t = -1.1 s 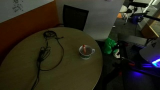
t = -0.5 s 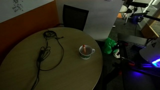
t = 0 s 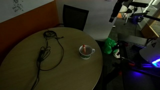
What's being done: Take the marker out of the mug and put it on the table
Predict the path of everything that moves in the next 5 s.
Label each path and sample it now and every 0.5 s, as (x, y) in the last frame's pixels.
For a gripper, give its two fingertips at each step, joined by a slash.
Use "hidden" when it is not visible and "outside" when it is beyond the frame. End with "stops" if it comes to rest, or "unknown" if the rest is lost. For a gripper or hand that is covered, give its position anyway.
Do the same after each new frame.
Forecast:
orange marker: (84, 50) (84, 50) (84, 50) (84, 50) (84, 50) (84, 50) (84, 50) (84, 50) (84, 49) (84, 46) (82, 46)
gripper: (112, 17)/(110, 22) (105, 31)/(101, 36) (103, 32)/(98, 38) (100, 32)/(93, 36) (97, 39)/(89, 42) (93, 44)/(87, 46) (89, 47)/(84, 49) (86, 49)/(83, 50) (84, 47)/(82, 48) (84, 41)/(82, 42) (82, 41)/(80, 42)

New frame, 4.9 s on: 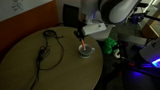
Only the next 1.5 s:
orange marker: (83, 44) (80, 56) (76, 61) (74, 63)
gripper: (82, 40)/(80, 40) (79, 51)/(77, 52) (76, 58)/(74, 59) (74, 49)/(68, 53)

